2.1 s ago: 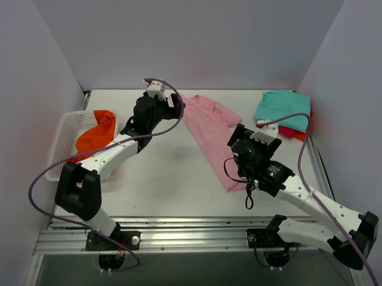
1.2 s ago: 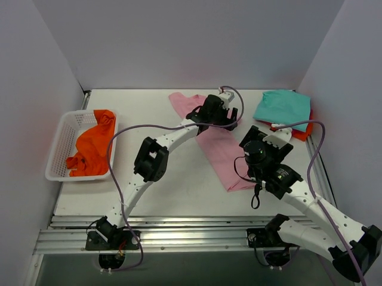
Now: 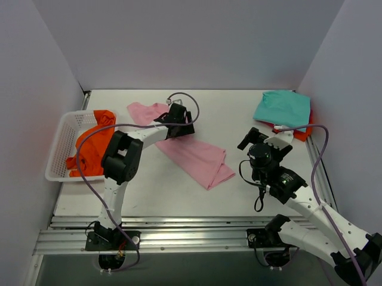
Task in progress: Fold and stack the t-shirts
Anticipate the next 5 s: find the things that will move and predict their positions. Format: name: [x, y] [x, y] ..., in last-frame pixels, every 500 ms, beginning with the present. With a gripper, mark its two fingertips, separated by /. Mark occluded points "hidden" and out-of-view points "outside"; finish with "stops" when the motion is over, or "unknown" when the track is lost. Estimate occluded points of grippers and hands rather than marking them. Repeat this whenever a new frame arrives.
pink t-shirt: [182, 146] [178, 158] stops
robot's left gripper: [179, 134]/[194, 131] [185, 143]/[200, 142] [186, 120]/[202, 120] [187, 126]/[200, 126] [181, 127]/[195, 128] [180, 127]/[194, 128] [184, 133]/[187, 133] [178, 130]/[178, 130] [175, 123]/[175, 123] [173, 125]/[173, 125] [173, 125]/[173, 125]
robot's right gripper: [247, 135]/[268, 146] [245, 136]/[265, 146] [245, 136]/[265, 146] [244, 136]/[265, 146] [242, 137]/[263, 146] [242, 137]/[263, 146] [242, 137]/[263, 146] [234, 147]/[252, 156] [226, 179]/[241, 189] [218, 188]/[232, 198] [223, 186]/[234, 195]

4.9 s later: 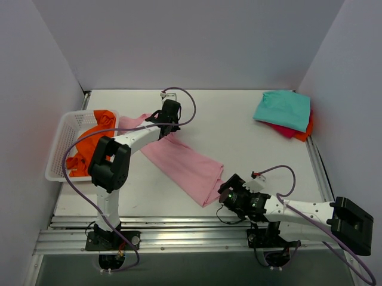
pink t-shirt: [176, 158] [176, 158] [176, 158] [176, 157] [185, 124] [178, 110] [197, 133] [164, 168] stops
robot's left gripper: [173, 125]/[173, 125] [172, 126]/[172, 126] [171, 125]/[171, 125] [171, 125]/[171, 125] [170, 93]/[170, 93] [117, 76]/[117, 76] [116, 96]/[116, 96] [150, 90]/[150, 90] [159, 112]/[160, 112] [153, 116]/[160, 113] [142, 121]/[148, 116]
robot's right gripper: [222, 187]/[235, 196] [223, 180]/[231, 187] [227, 184]/[228, 185] [228, 185]/[228, 185] [249, 129]/[249, 129] [265, 85]/[265, 85] [334, 79]/[334, 79] [266, 84]/[266, 84] [231, 103]/[248, 111] [147, 152]/[166, 150] [126, 171]/[142, 167]

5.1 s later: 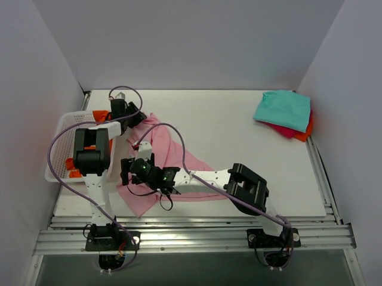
pink t-shirt: [162, 169] [162, 169] [162, 170] [161, 170] [162, 170] [169, 172] [185, 179] [191, 187] stops
robot's left gripper: [141, 120]/[147, 116] [143, 120]/[148, 116] [144, 119]/[149, 115] [144, 120]/[149, 116] [144, 121]/[148, 118] [142, 104]/[147, 102] [145, 99]/[156, 96] [175, 118]/[183, 116] [198, 113]/[204, 115] [208, 135]/[215, 138] [206, 139]/[212, 142]
robot's right gripper: [121, 175]/[136, 171] [135, 188]/[149, 184] [141, 187]/[149, 186] [146, 185]/[146, 185] [158, 177]/[158, 177] [185, 147]/[185, 147] [225, 138]/[225, 138] [218, 154]/[218, 154] [218, 158]/[218, 158] stops

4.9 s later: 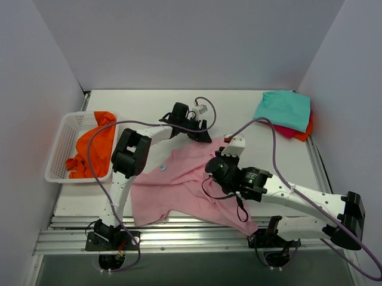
pink t-shirt: [191, 187] [191, 187] [193, 179] [199, 155] [206, 164] [193, 171] [196, 156] [197, 153] stops
robot's left gripper: [206, 138]/[212, 141] [209, 145]/[209, 145] [198, 141]/[199, 141] [173, 114]/[173, 114] [124, 127]/[124, 127] [162, 111]/[162, 111] [159, 99]/[173, 99] [147, 95]/[164, 94] [164, 117]/[180, 116] [159, 127]/[175, 125] [145, 117]/[160, 115]
robot's right gripper: [217, 158]/[217, 158] [217, 159]/[217, 159] [221, 150]/[221, 150] [251, 134]/[251, 134] [304, 112]/[304, 112] [244, 108]/[244, 108] [234, 105]/[239, 107] [242, 94]/[259, 102] [225, 109]/[225, 109] [220, 120]/[220, 120] [223, 120]/[223, 120]

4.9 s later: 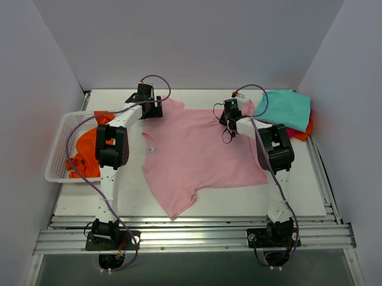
pink t-shirt: [196, 152] [196, 150] [192, 147] [184, 141] [184, 141] [184, 141] [180, 141] [175, 141] stops
robot's left gripper: [145, 118]/[160, 116] [140, 114]/[156, 113] [129, 111]/[145, 112] [119, 103]/[136, 105] [139, 99]/[160, 97] [163, 134]/[178, 130] [155, 139]/[170, 134] [148, 139]/[164, 134] stops
robot's right gripper: [223, 120]/[223, 120] [221, 118]/[228, 121] [228, 98]/[239, 103] [228, 99]/[239, 104] [214, 109]/[225, 113] [215, 118]/[226, 122] [217, 120]/[228, 124] [216, 118]/[226, 121] [206, 127]/[206, 127] [221, 123]/[221, 123] [241, 126]/[241, 126]

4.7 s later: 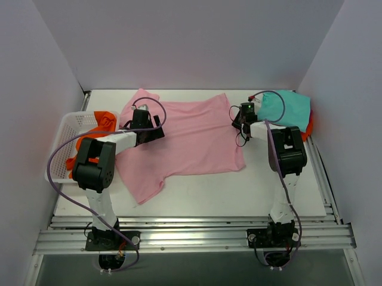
pink t-shirt: [174, 141] [174, 142] [174, 142] [174, 142] [180, 141] [186, 141] stops
robot's left gripper: [148, 140]/[163, 135] [148, 141]/[164, 137] [156, 123]/[172, 121] [152, 130]/[169, 128] [150, 133]/[166, 130] [146, 127]/[164, 124] [150, 147]/[168, 142] [141, 195]/[159, 186] [144, 199]/[161, 189] [157, 194]/[157, 194] [144, 186]/[144, 186]
robot's right gripper: [233, 123]/[233, 123] [246, 126]/[246, 126] [216, 107]/[221, 109] [207, 126]/[207, 126] [227, 130]/[227, 130] [216, 118]/[227, 123] [234, 119]/[247, 126] [245, 147]/[258, 154] [243, 148]/[256, 155] [236, 154]/[253, 162] [247, 162]/[261, 172]

